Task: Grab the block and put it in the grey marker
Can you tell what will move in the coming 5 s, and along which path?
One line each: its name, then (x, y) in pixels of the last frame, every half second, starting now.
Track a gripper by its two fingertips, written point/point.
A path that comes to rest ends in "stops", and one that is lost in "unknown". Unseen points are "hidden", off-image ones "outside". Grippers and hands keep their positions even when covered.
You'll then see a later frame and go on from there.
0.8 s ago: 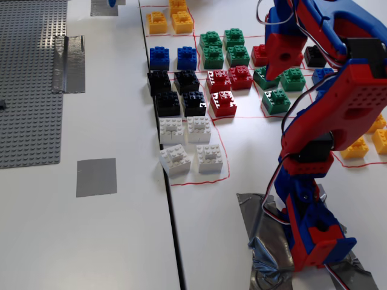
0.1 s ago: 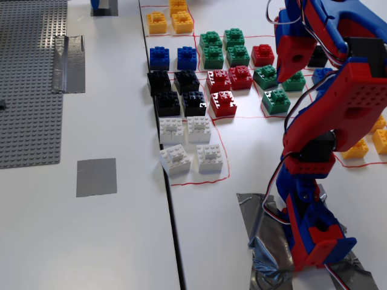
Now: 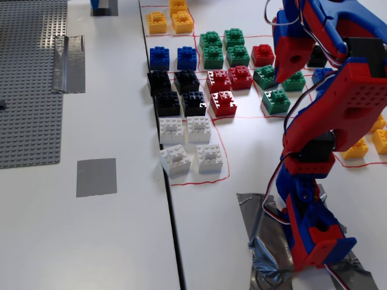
yellow block: (384, 141) hidden hidden hidden hidden hidden hidden hidden hidden (234, 44) (150, 81)
right gripper: (276, 80)/(278, 83) outside outside outside outside outside outside outside outside (220, 40)/(243, 54) (133, 82)/(166, 88)
left gripper: (95, 10)/(112, 2) (96, 12)/(111, 2) (97, 13)/(111, 2) outside outside (229, 5)/(215, 0) (244, 5)/(227, 0) (248, 3)/(230, 0) (248, 2)/(230, 0) (249, 1)/(230, 0) outside

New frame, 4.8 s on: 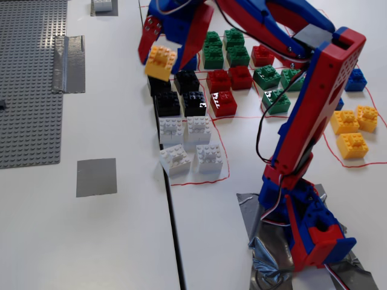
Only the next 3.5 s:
yellow block: (160, 63) (134, 109) (107, 156) (98, 175) stops
right gripper: (143, 62)/(177, 70) (117, 111)/(150, 116) (91, 159)/(123, 162) (84, 169)/(108, 171) (90, 153)/(100, 155) (159, 115)/(164, 118) (243, 72)/(246, 75) (293, 46)/(295, 50)

